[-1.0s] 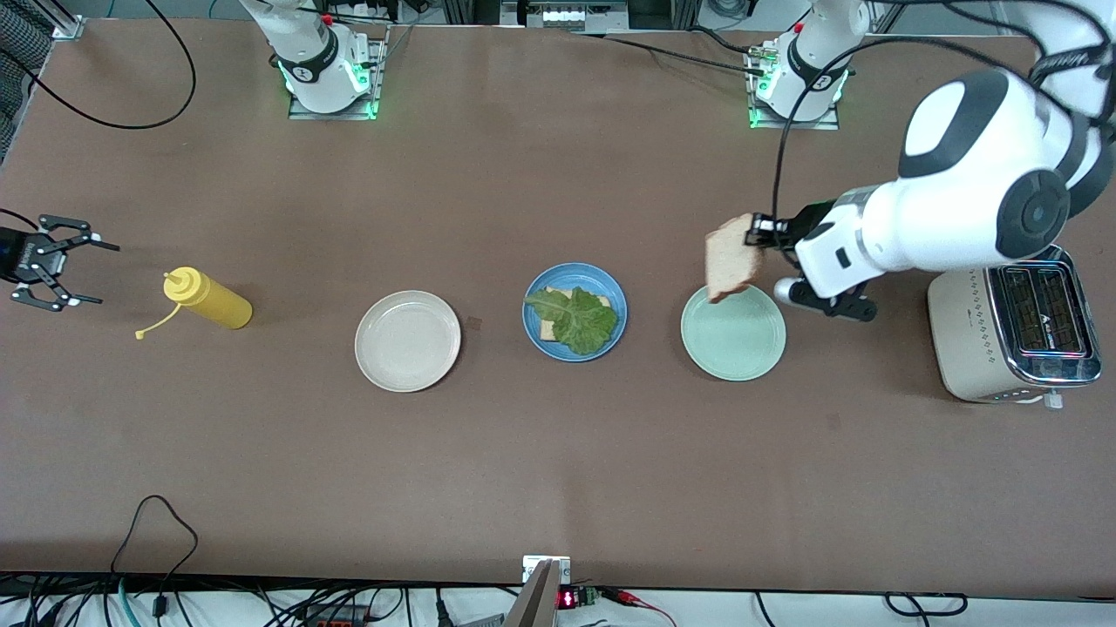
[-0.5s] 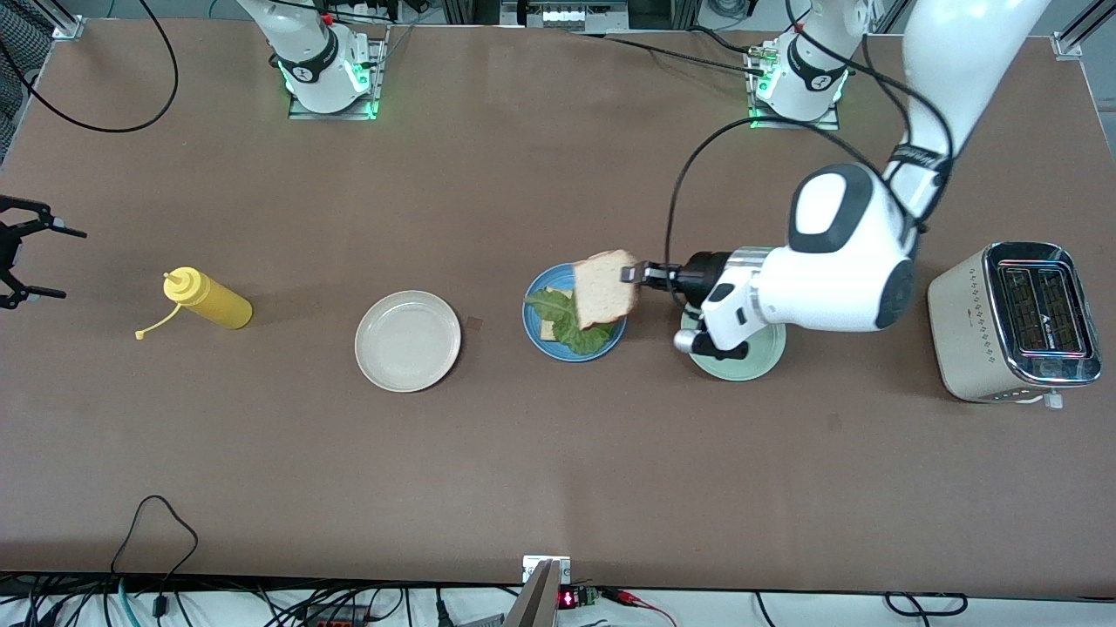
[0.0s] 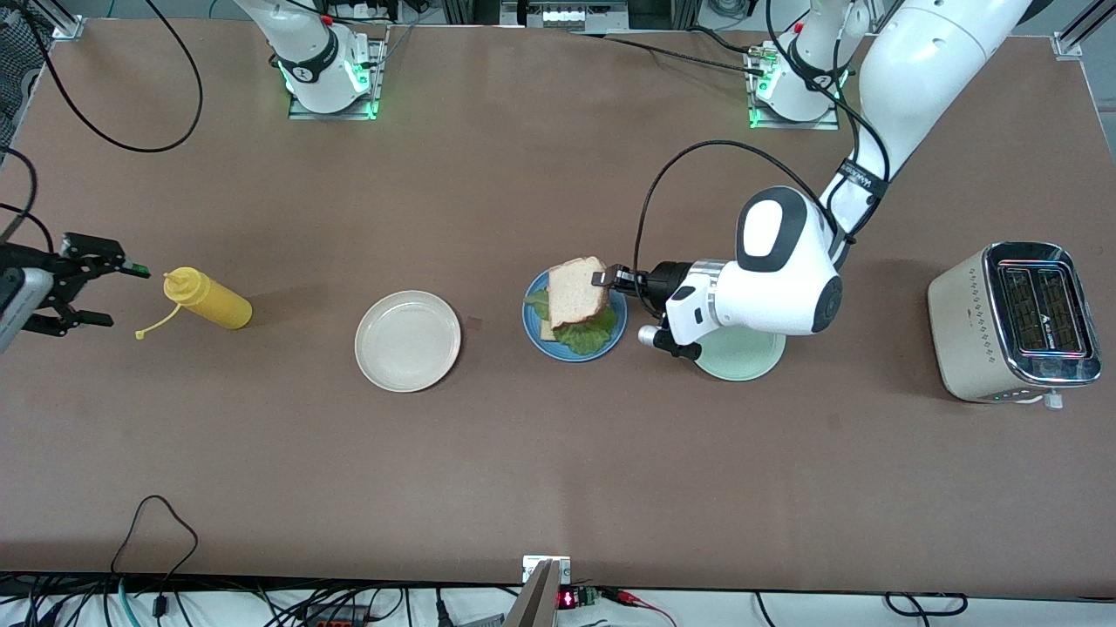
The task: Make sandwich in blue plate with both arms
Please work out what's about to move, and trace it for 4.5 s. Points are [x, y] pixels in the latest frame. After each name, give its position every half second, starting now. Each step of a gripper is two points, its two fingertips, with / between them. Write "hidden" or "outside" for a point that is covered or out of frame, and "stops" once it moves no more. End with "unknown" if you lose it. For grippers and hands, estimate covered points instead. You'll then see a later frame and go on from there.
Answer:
robot's left gripper: [594, 279]/[597, 280] [598, 287]/[600, 289] [597, 296]/[598, 297] [603, 296]/[608, 304] [647, 283]/[658, 301] [693, 270]/[723, 291] [769, 282]/[811, 305] [860, 271]/[920, 293] [917, 235]/[992, 251] [927, 231]/[998, 238]
robot's right gripper: [113, 319]/[148, 276] [122, 304]/[170, 285] [101, 266]/[165, 264] [7, 242]/[76, 250] [29, 226]/[96, 232] [52, 207]/[115, 213] [55, 203]/[118, 208] [49, 203]/[112, 208] [55, 205]/[120, 209] [59, 206]/[124, 209]

